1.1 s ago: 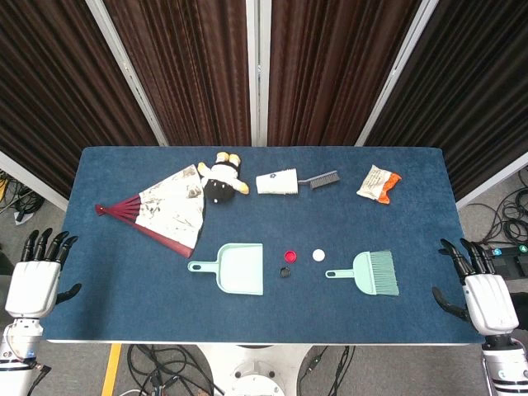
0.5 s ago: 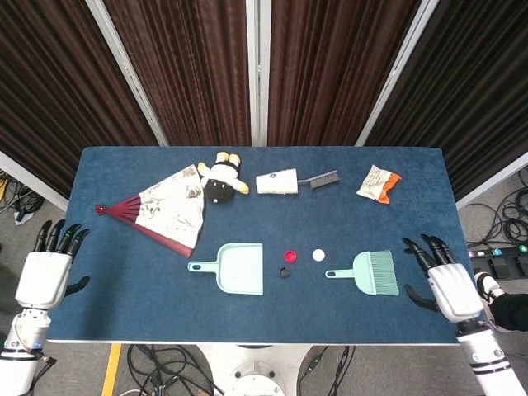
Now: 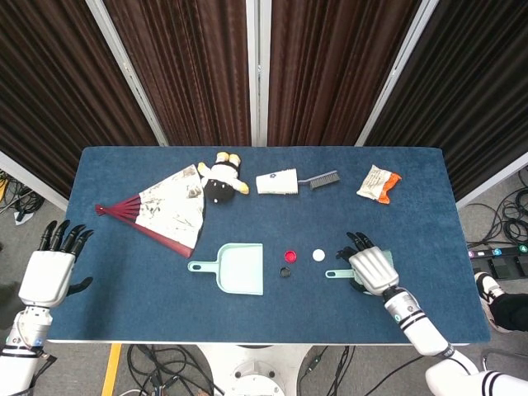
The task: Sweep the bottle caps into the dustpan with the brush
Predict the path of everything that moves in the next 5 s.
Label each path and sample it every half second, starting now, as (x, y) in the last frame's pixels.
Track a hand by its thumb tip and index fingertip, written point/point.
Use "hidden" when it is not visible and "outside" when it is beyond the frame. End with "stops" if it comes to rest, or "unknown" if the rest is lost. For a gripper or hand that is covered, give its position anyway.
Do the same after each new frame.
mint green hand brush: (368, 273) (368, 273) (368, 273) (368, 273) (368, 267) (373, 251) (379, 237) (384, 241) (383, 245) (366, 250) (322, 253)
left robot hand: (92, 279)/(92, 232) (91, 281)/(93, 234) (90, 282)/(90, 235) (88, 283)/(88, 236) (98, 276)/(100, 232) (136, 266)/(143, 231) (177, 268)/(187, 238) (194, 275)/(202, 249) (201, 275)/(207, 251) (203, 272)/(209, 249) (207, 268)/(215, 245)
right robot hand: (351, 281)/(337, 255) (347, 283)/(335, 260) (345, 281)/(334, 260) (344, 279)/(333, 260) (346, 273)/(336, 253) (353, 252)/(346, 231) (360, 234)/(355, 214) (365, 238)/(360, 218) (364, 242)/(359, 222) (348, 248)/(342, 229) (309, 254)/(302, 235)

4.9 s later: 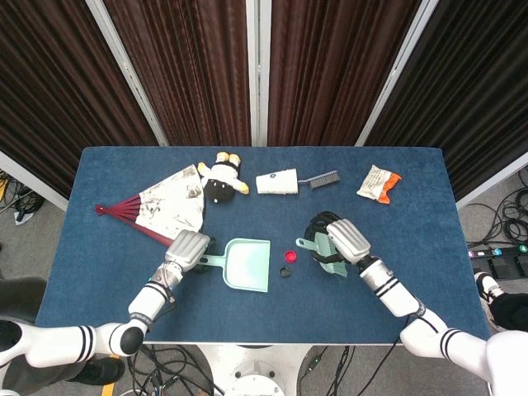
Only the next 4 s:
mint green hand brush: (327, 253) (305, 255) (284, 261) (267, 262) (263, 258) (258, 263) (270, 260) (301, 251) (315, 242)
red bottle cap: (290, 257) (290, 257) hidden hidden hidden hidden hidden (252, 257) (252, 257)
black bottle cap: (285, 272) (285, 272) hidden hidden (264, 284) (262, 283) stops
left robot hand: (206, 269)/(214, 246) (208, 266)/(217, 244) (210, 267)/(220, 244) (212, 268)/(221, 246) (213, 270)/(221, 247) (214, 270)/(222, 247) (214, 268)/(222, 246) (201, 258)/(208, 233) (169, 237)/(173, 206)
right robot hand: (314, 255)/(307, 235) (291, 256)/(285, 237) (271, 263)/(266, 246) (255, 264)/(250, 249) (254, 263)/(250, 247) (247, 269)/(243, 253) (256, 264)/(251, 248) (298, 255)/(288, 236) (341, 249)/(327, 219)

